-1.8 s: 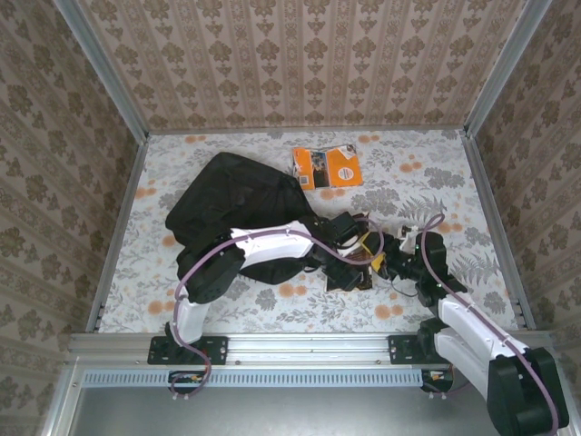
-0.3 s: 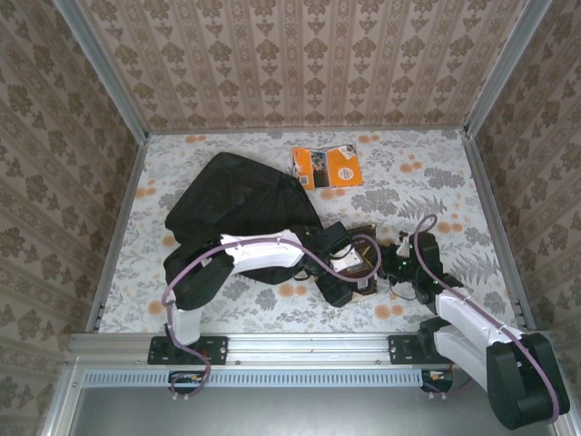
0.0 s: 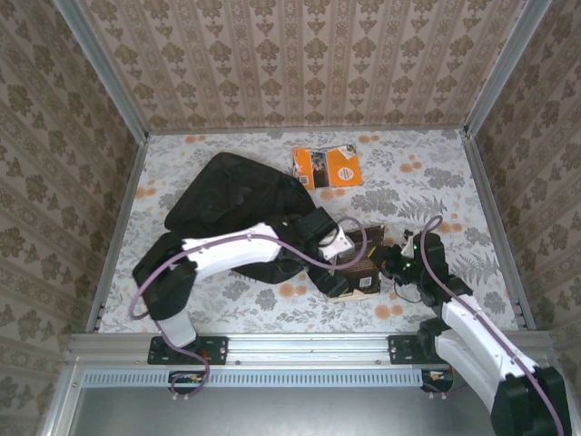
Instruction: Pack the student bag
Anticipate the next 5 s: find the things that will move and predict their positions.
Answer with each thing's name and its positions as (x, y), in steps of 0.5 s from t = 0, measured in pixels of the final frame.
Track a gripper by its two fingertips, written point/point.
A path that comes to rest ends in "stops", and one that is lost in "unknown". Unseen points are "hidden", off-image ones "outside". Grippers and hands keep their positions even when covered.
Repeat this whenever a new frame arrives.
dark brown paperback book: (355, 263) (353, 231) (331, 200) (325, 195) (320, 190) (309, 174) (299, 161) (309, 173) (317, 177) (325, 182) (333, 187)
robot's left gripper: (324, 266)/(341, 289) (293, 215)/(318, 219) (311, 198)/(326, 191) (316, 188)/(318, 185) (307, 182)/(308, 181) (297, 165)/(298, 164) (284, 154)/(284, 153) (296, 167)/(297, 165) (287, 178)/(295, 172) (300, 195)/(316, 188) (306, 192)/(317, 184)
robot's right gripper: (369, 254)/(370, 256) (364, 223)/(365, 224) (347, 190)/(347, 191) (345, 186)/(345, 187) (341, 184)/(341, 195) (338, 186)/(340, 197) (337, 190)/(337, 204) (321, 182)/(320, 189) (331, 190)/(336, 196) (337, 195)/(343, 202) (337, 194)/(341, 202)

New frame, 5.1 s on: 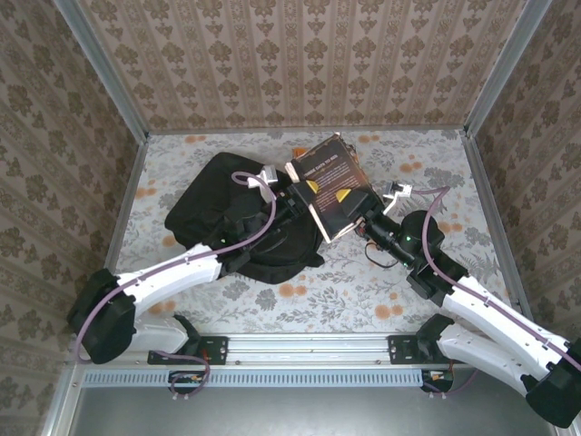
dark brown paperback book: (333, 187) (329, 185) (320, 178) (331, 181) (367, 193) (379, 213) (377, 217) (372, 222) (360, 216) (329, 219) (309, 215)
robot's left gripper: (310, 190)/(316, 185) (306, 184)/(307, 183) (298, 177)/(299, 176) (301, 181)/(302, 180) (294, 193)/(316, 194) (298, 213)/(322, 218) (302, 209)/(323, 214) (305, 206)/(307, 207) (295, 195)/(295, 195) (283, 178)/(284, 179) (273, 184)/(296, 190)
robot's right gripper: (338, 193)/(341, 202) (340, 193)/(344, 204) (342, 199)/(343, 203) (341, 199)/(342, 201) (386, 211)/(388, 213) (386, 227)/(388, 228) (386, 229)/(388, 230) (381, 233)/(383, 235) (374, 229)/(376, 230) (346, 226)/(347, 227) (324, 214)/(325, 216)

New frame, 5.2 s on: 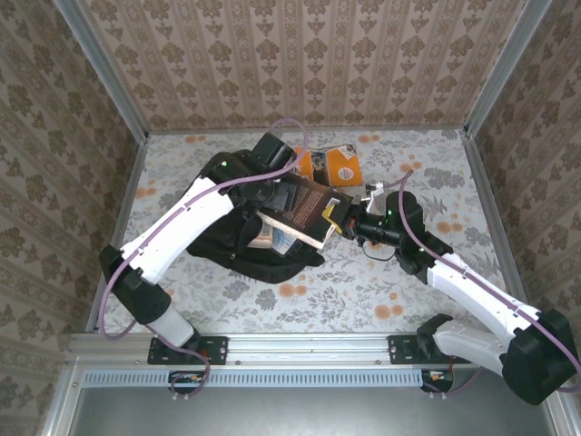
dark brown paperback book: (305, 211) (305, 214) (304, 220) (283, 223) (250, 211) (240, 211) (243, 214) stops
orange book: (327, 167) (327, 167) (327, 167) (327, 167) (327, 167) (327, 167) (327, 167) (327, 167) (320, 169) (313, 170) (312, 178)
robot's left gripper: (265, 192)/(288, 198) (254, 199)/(260, 200) (248, 191)/(249, 191) (255, 193)/(256, 193) (255, 191)/(256, 191) (240, 184)/(241, 184) (238, 189)/(239, 189) (237, 195)/(237, 195) (238, 197)/(238, 197) (236, 199)/(236, 199) (238, 204)/(239, 204)
robot's right gripper: (323, 214)/(324, 216) (323, 214)/(324, 216) (327, 224)/(328, 226) (297, 221)/(298, 223) (256, 208)/(257, 210) (248, 202)/(271, 210) (295, 170)/(319, 175) (335, 156)/(359, 163) (338, 165)/(360, 169) (340, 172)/(346, 172) (342, 182)/(342, 182)

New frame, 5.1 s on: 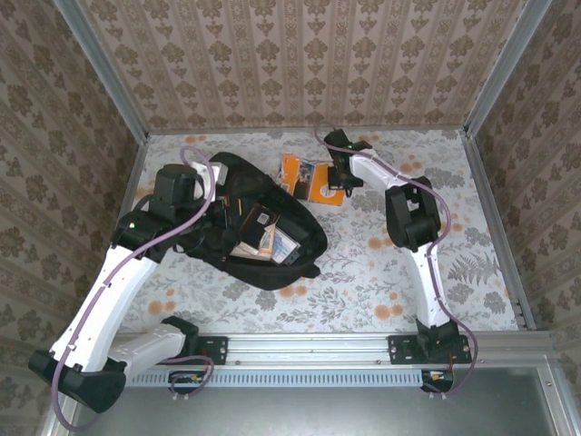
orange book: (312, 180) (345, 210) (353, 221) (354, 223) (349, 223) (338, 224) (330, 228) (327, 228) (314, 230) (305, 231) (333, 223)
robot's left gripper: (238, 205)/(239, 205) (258, 211)/(279, 219) (302, 222)/(323, 231) (297, 218)/(319, 227) (277, 219)/(299, 227) (273, 218)/(296, 226) (271, 217)/(294, 224) (270, 218)/(292, 224) (269, 223)/(292, 230) stops
robot's right gripper: (343, 186)/(343, 186) (373, 225)/(373, 225) (365, 264)/(384, 276) (374, 214)/(401, 227) (370, 217)/(395, 228) (343, 240)/(367, 246) (344, 236)/(366, 245) (342, 236)/(358, 243) (337, 229)/(343, 233) (333, 236)/(334, 236) (357, 229)/(358, 230)

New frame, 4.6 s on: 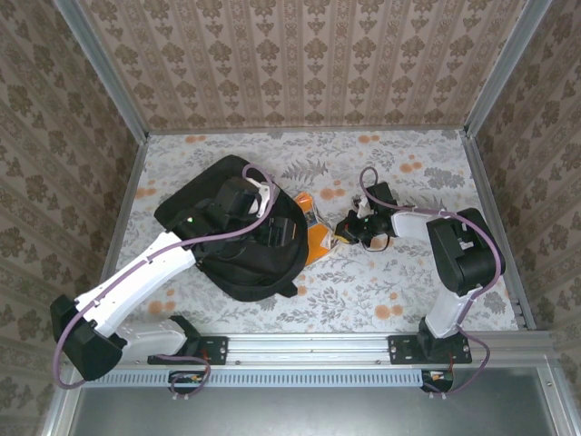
orange book: (305, 231) (340, 221) (349, 218) (357, 216) (365, 213) (357, 205) (350, 196) (340, 189) (328, 186) (315, 183) (312, 183)
robot's left gripper: (268, 223)/(291, 229) (275, 221)/(298, 225) (316, 222)/(341, 219) (321, 225)/(344, 215) (337, 228)/(352, 215) (345, 215)/(347, 213) (344, 200)/(345, 200) (320, 177)/(321, 176) (299, 185)/(300, 185) (291, 184)/(292, 185) (286, 184)/(287, 184)
robot's right gripper: (333, 236)/(334, 236) (368, 228)/(369, 228) (386, 223)/(386, 224) (394, 219)/(393, 220) (394, 219)/(394, 220) (397, 220)/(396, 221) (388, 225)/(390, 240) (378, 213)/(386, 232) (357, 180)/(368, 199) (350, 169)/(366, 173) (337, 180)/(358, 167)

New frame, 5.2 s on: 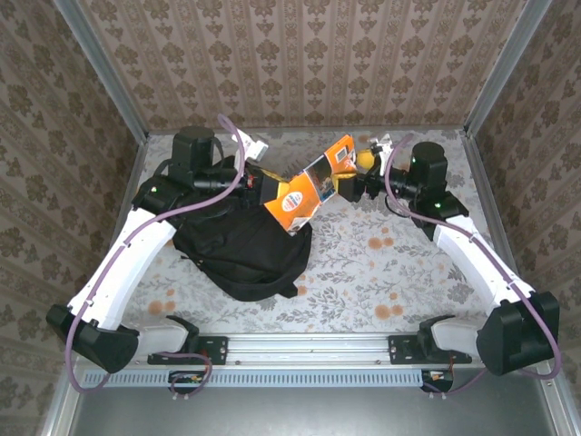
orange book: (312, 183) (308, 186) (304, 189) (306, 180) (314, 182) (316, 188) (313, 191) (309, 192) (303, 192) (300, 196) (319, 197)
robot's left gripper: (287, 186)/(288, 186) (283, 188)/(283, 188) (266, 175)/(271, 178) (248, 190)/(263, 185) (257, 177)/(268, 169) (282, 166)/(287, 164) (285, 166)/(286, 166) (286, 166)/(287, 167) (275, 162)/(276, 163) (271, 167)/(271, 167) (263, 170)/(269, 170)
robot's right gripper: (333, 177)/(351, 158) (327, 178)/(336, 156) (323, 178)/(323, 176) (328, 170)/(329, 171) (337, 173)/(337, 175) (338, 182)/(338, 184) (337, 188)/(337, 189) (345, 184)/(358, 188) (330, 183)/(336, 177) (332, 198)/(331, 195) (334, 197)/(334, 197)

